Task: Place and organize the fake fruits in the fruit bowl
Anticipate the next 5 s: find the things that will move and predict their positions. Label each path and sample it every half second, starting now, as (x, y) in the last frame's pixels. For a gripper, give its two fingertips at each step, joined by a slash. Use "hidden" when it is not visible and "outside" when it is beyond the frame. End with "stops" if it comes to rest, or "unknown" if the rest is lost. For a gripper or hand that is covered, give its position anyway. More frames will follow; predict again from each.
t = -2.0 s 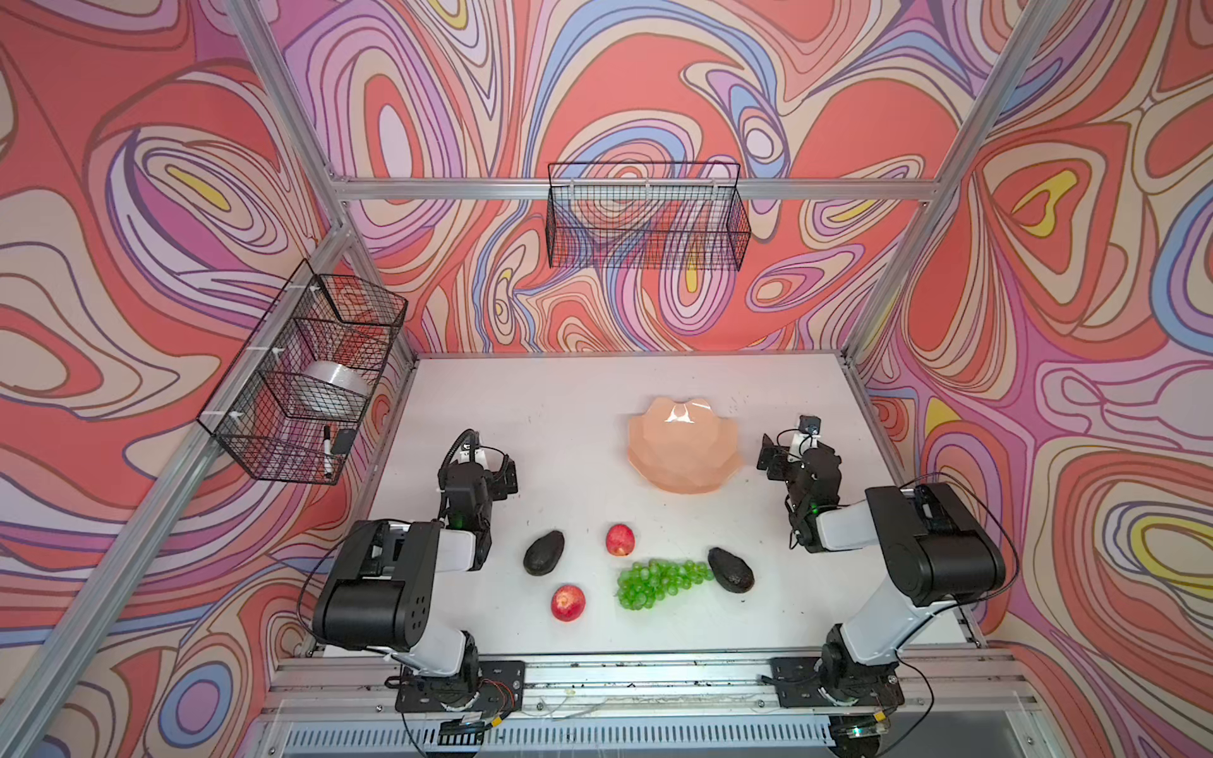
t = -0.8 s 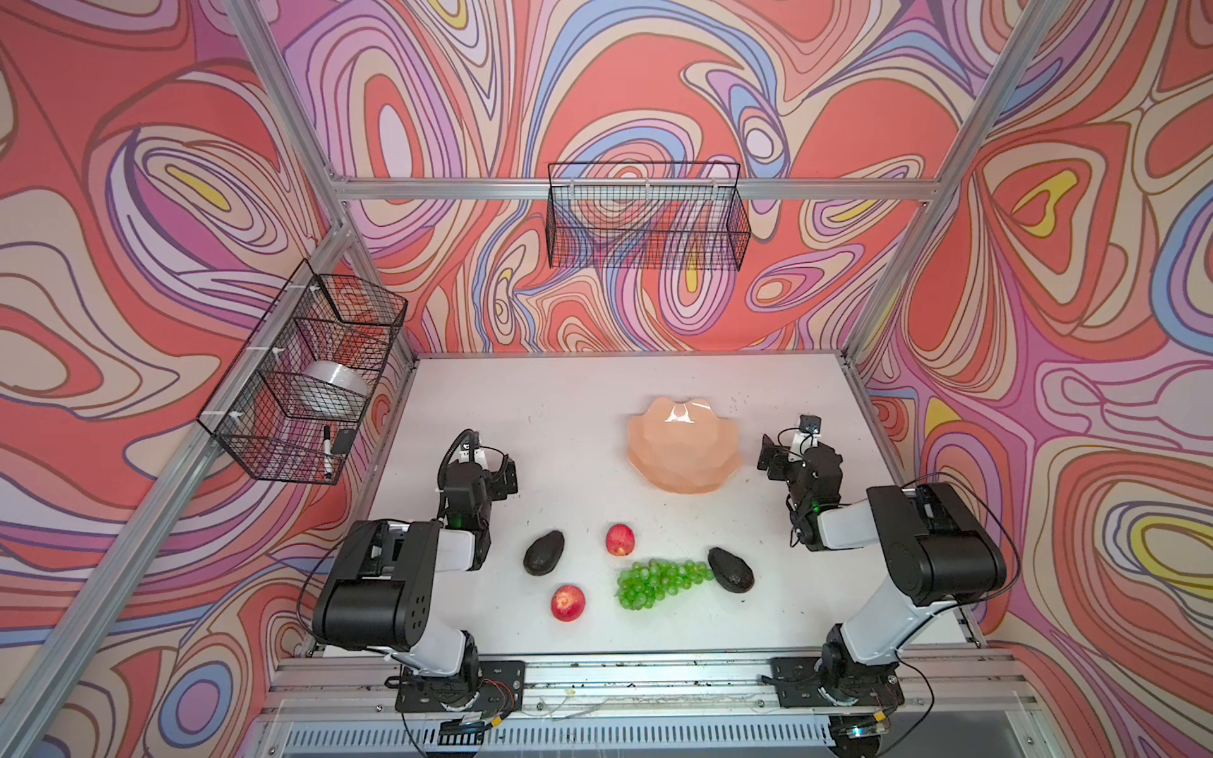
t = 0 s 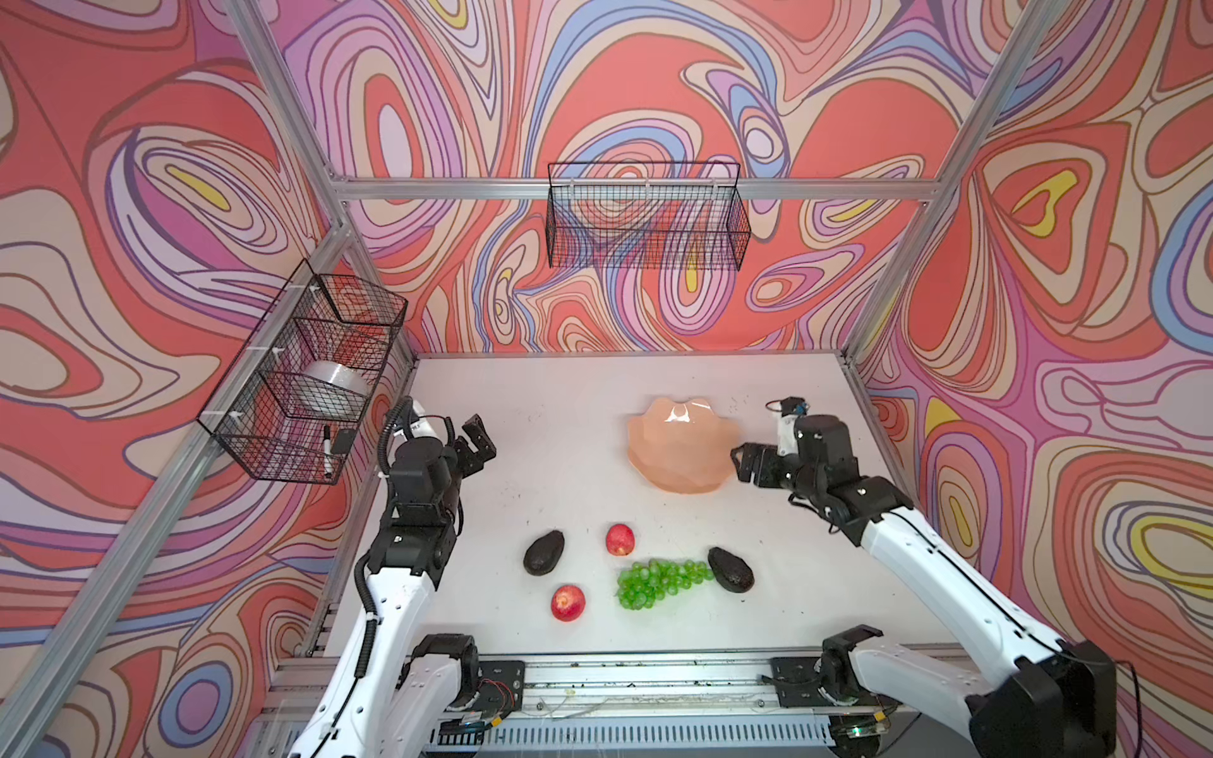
dark avocado: (730, 568) (730, 568) (737, 567) (726, 466) (687, 440) (676, 441) stops
robot's left gripper: (430, 440)/(477, 418) (442, 448)/(488, 427) (441, 449)/(487, 428) (449, 456)/(495, 437) (461, 478)/(504, 463) (503, 522)/(541, 513) (520, 537)/(561, 532) (529, 550)/(555, 547) (539, 526)/(572, 521) (517, 571)/(557, 559) (544, 537)/(564, 531)
robot's right gripper: (734, 453)/(774, 456) (712, 566)/(755, 564) (721, 563)/(750, 564) (712, 456)/(738, 458) (673, 434)/(695, 433) (661, 439)/(690, 438) (686, 371)/(729, 375) (697, 392)/(742, 395) (707, 397)/(752, 402) stops

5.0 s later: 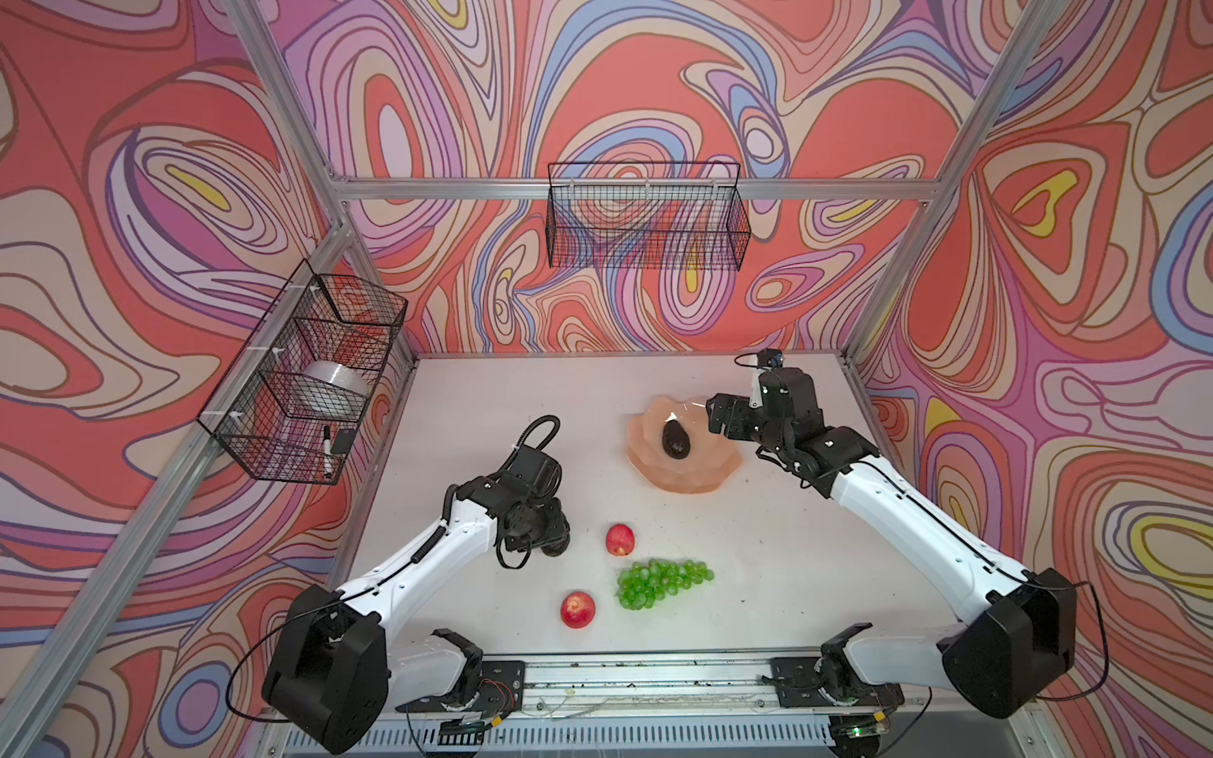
dark avocado: (553, 532) (639, 445) (659, 449) stops
small red fruit: (620, 540) (620, 540) (620, 540) (620, 540) (620, 540) (620, 540) (624, 530) (687, 449) (701, 455) stops
robot's left gripper: (544, 537)/(564, 531) (629, 451)/(650, 449) (654, 454)/(673, 452) (651, 452)/(680, 448) (549, 426)/(586, 414) (476, 486)/(515, 464) (464, 499)/(506, 475) (469, 501)/(511, 478) (471, 503)/(514, 481) (499, 541)/(539, 522) (549, 603)/(594, 597)
robot's right gripper: (708, 403)/(753, 408) (729, 407)/(774, 415) (738, 418)/(784, 427) (731, 425)/(774, 430) (648, 490)/(686, 481) (605, 539)/(641, 526) (606, 534)/(628, 527) (686, 436)/(707, 437) (691, 450)/(714, 452) (687, 446)/(720, 448) (700, 404)/(741, 408)

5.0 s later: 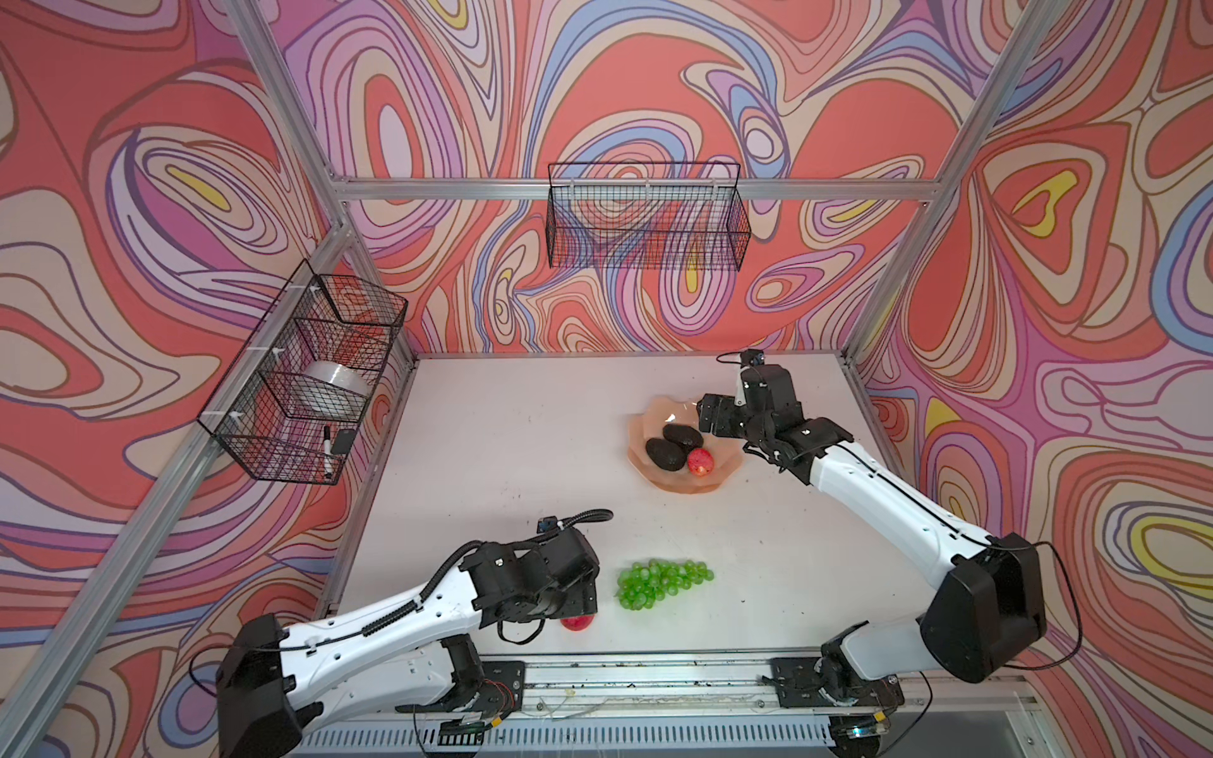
red apple with yellow top: (576, 610) hidden hidden hidden hidden hidden (684, 474) stops
robot's left gripper: (548, 601)/(593, 595) (546, 623)/(585, 618) (551, 617)/(577, 614) (614, 528)/(638, 529) (675, 473)/(697, 476) (679, 478)/(703, 481) (665, 449)/(699, 452) (533, 440)/(577, 432) (503, 452)/(548, 440) stops
robot's right gripper: (699, 405)/(740, 409) (708, 410)/(751, 413) (710, 412)/(753, 416) (726, 416)/(769, 423) (751, 429)/(791, 442) (750, 431)/(791, 444) (737, 439)/(774, 448) (659, 559)/(686, 537) (623, 594)/(645, 558) (624, 584)/(637, 564) (620, 560)/(625, 554)

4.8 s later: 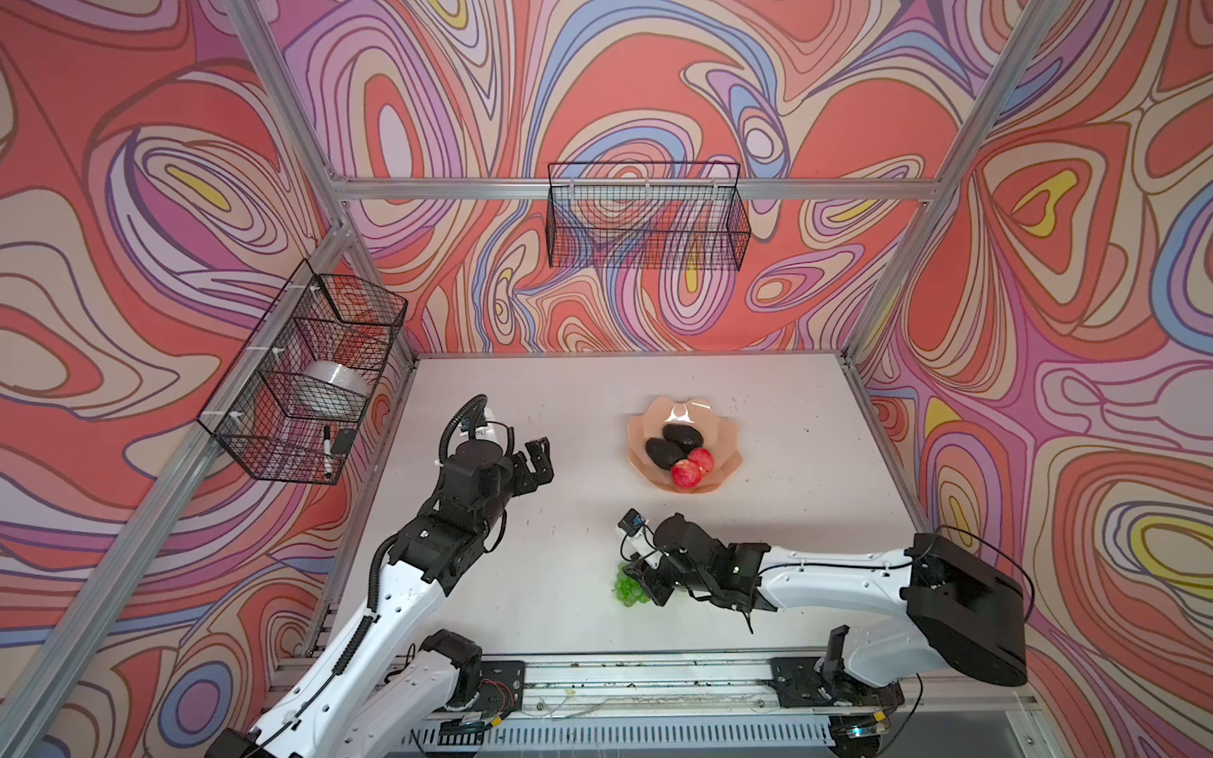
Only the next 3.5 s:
small red fruit: (699, 460) (699, 460) hidden hidden (711, 437) stops
green grape bunch: (654, 582) (635, 557) (661, 500) (677, 480) (686, 468) stops
robot's left gripper: (499, 455)/(546, 442) (496, 456)/(543, 443) (494, 456)/(541, 443) (486, 456)/(535, 443) (472, 462)/(523, 449) (443, 490)/(494, 481) (446, 479)/(493, 472) (456, 465)/(502, 460)
robot's right gripper: (625, 570)/(631, 562) (622, 526)/(625, 524) (653, 460)/(655, 459) (693, 416)/(696, 416) (686, 408)/(713, 409) (757, 431)/(800, 439) (779, 442)/(822, 451) (778, 437)/(821, 446)

